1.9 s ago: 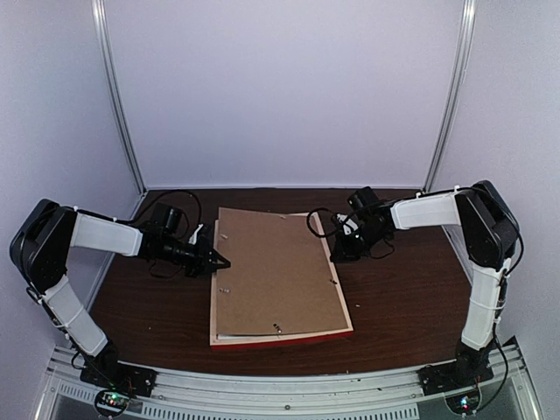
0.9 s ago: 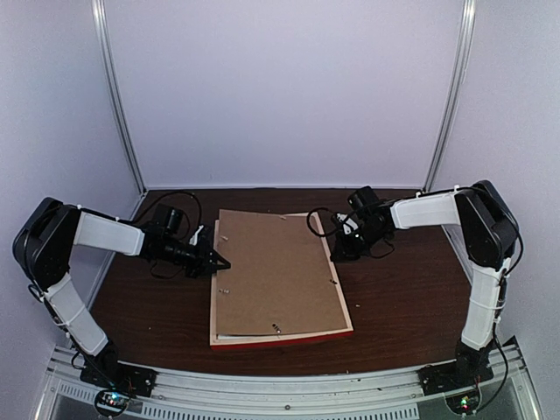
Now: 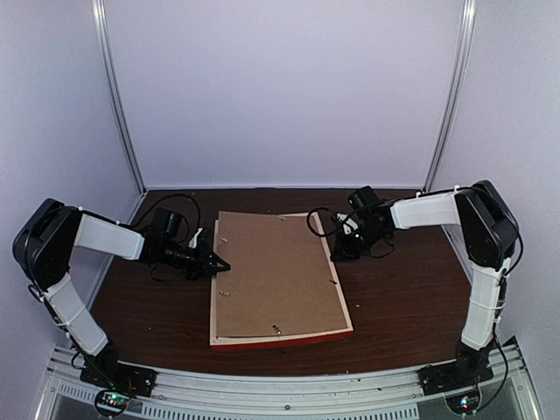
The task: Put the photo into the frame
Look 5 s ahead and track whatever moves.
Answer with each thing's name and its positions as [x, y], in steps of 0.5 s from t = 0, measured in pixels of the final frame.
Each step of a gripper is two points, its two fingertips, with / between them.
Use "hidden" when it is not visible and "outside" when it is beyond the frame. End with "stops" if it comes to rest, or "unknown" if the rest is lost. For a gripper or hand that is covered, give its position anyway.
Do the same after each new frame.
brown backing board: [273, 274] [272, 274] [271, 275] [270, 274] [270, 272] [270, 270] [268, 263] [271, 251] [282, 240] [281, 255] [277, 261]
robot's left gripper: [227, 270]/[227, 269] [226, 269]/[227, 268] [226, 269]/[226, 268] [225, 270]/[225, 269] [225, 268]/[226, 267] [225, 264]/[226, 263] [225, 247]/[225, 246] [230, 229]/[230, 228] [237, 229]/[238, 228] [233, 245]/[234, 244] [231, 251]/[231, 251]
robot's right gripper: [333, 259]/[334, 259] [333, 259]/[334, 259] [333, 259]/[334, 259] [333, 259]/[333, 259] [333, 259]/[334, 259] [332, 259]/[334, 259] [332, 259]/[334, 259] [335, 251]/[340, 252] [344, 233]/[351, 234] [346, 236]/[353, 237] [346, 237]/[353, 239]

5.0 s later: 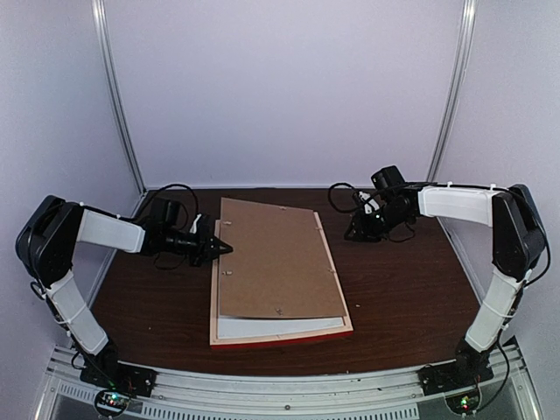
brown backing board: [277, 262] [275, 264] [274, 265] [273, 267] [273, 268] [273, 268] [272, 269] [271, 270] [272, 271] stops
robot's left gripper: [231, 252]/[231, 251] [230, 255]/[230, 255] [229, 257]/[229, 256] [229, 259]/[229, 259] [228, 260]/[229, 260] [228, 261]/[228, 260] [228, 262]/[228, 261] [227, 263]/[227, 262] [228, 263]/[228, 263] [229, 266]/[230, 265] [230, 272]/[231, 269]
robot's right gripper: [346, 238]/[353, 239] [346, 240]/[353, 241] [345, 240]/[353, 241] [345, 241]/[353, 242] [345, 241]/[353, 242] [345, 241]/[354, 242] [345, 241]/[354, 242] [345, 241]/[354, 242] [339, 248]/[348, 249] [333, 259]/[343, 260] [327, 264]/[339, 264]

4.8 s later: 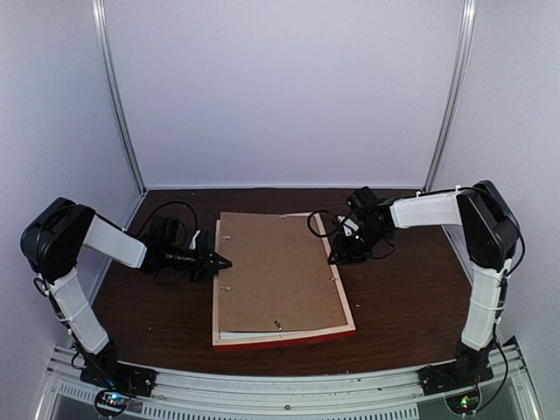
brown backing board: [275, 271] [276, 276] [274, 277] [272, 278] [270, 279] [269, 279] [266, 279] [263, 280] stops
red wooden picture frame: [276, 278] [277, 278] [275, 279] [273, 280] [271, 281] [270, 281] [267, 281] [264, 282] stops
robot's left gripper: [230, 267]/[230, 266] [230, 275]/[231, 272] [229, 276]/[231, 274] [228, 279]/[233, 274] [221, 281]/[233, 271] [219, 282]/[233, 272] [218, 282]/[234, 273] [212, 283]/[231, 276] [210, 284]/[229, 276] [208, 284]/[229, 276] [205, 283]/[227, 276]
robot's right gripper: [329, 262]/[340, 263] [327, 262]/[340, 261] [306, 255]/[319, 252] [291, 274]/[303, 270] [289, 272]/[301, 269] [290, 272]/[302, 269] [291, 272]/[303, 268] [295, 272]/[306, 268] [298, 272]/[310, 268] [302, 270]/[314, 266] [302, 270]/[314, 266]

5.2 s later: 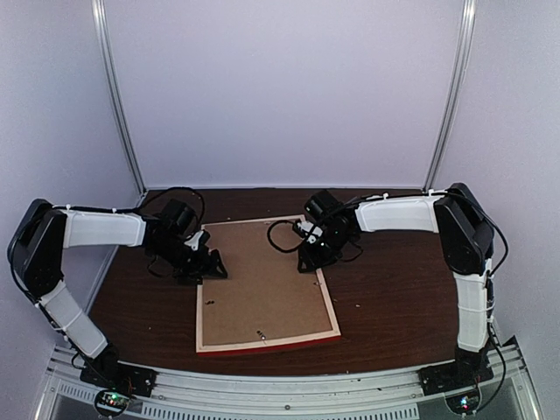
brown backing board: [260, 282] [261, 283] [261, 283] [261, 283] [261, 283] [264, 283] [264, 283] [266, 283] [268, 283] [273, 283] [275, 283]
red wooden picture frame: [261, 283] [261, 283] [261, 283] [261, 283] [262, 283] [265, 283] [265, 283] [267, 283] [269, 283] [274, 283] [276, 283]
robot's left gripper: [202, 282]/[225, 275] [183, 279]/[209, 276] [185, 273]/[210, 269] [191, 276]/[214, 271] [200, 276]/[220, 270] [204, 275]/[222, 268] [204, 274]/[222, 268] [203, 274]/[221, 268] [203, 274]/[221, 268] [214, 274]/[232, 271] [214, 273]/[233, 270]
robot's right gripper: [302, 270]/[314, 266] [302, 270]/[314, 266] [305, 263]/[318, 260] [316, 255]/[332, 250] [311, 275]/[325, 268] [311, 287]/[324, 280] [306, 295]/[319, 289] [307, 272]/[321, 266] [303, 236]/[318, 232] [303, 239]/[317, 234] [313, 236]/[326, 232]

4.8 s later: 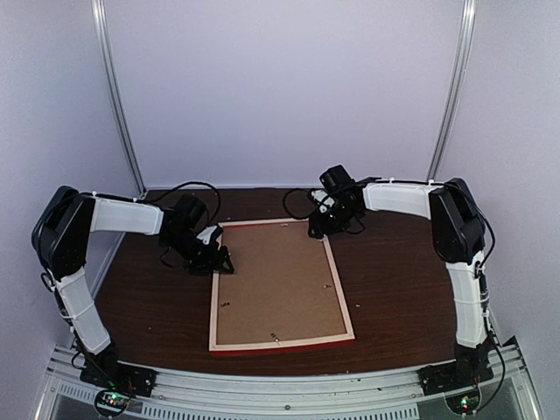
robot's right gripper: [311, 234]/[325, 231] [311, 237]/[324, 234] [310, 239]/[323, 236] [310, 242]/[323, 240] [307, 248]/[320, 245] [307, 241]/[320, 239] [305, 237]/[318, 234] [308, 241]/[321, 238] [311, 243]/[325, 241] [311, 247]/[324, 247] [319, 235]/[333, 235]

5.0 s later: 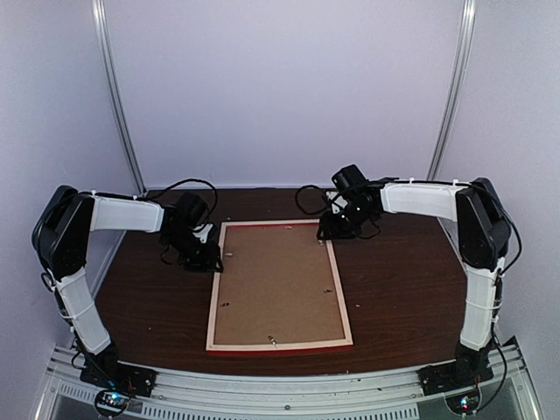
robot's left gripper: [207, 271]/[222, 270] [213, 274]/[223, 274] [217, 274]/[223, 274] [218, 274]/[223, 274] [218, 274]/[223, 274] [218, 274]/[223, 274] [218, 276]/[223, 276] [217, 279]/[223, 279] stops
robot's right gripper: [318, 237]/[332, 237] [324, 238]/[338, 237] [326, 239]/[341, 237] [329, 247]/[345, 245] [328, 255]/[346, 254] [330, 257]/[342, 255] [332, 254]/[341, 253] [331, 250]/[338, 250] [327, 247]/[339, 247] [329, 251]/[339, 250] [331, 251]/[338, 250]

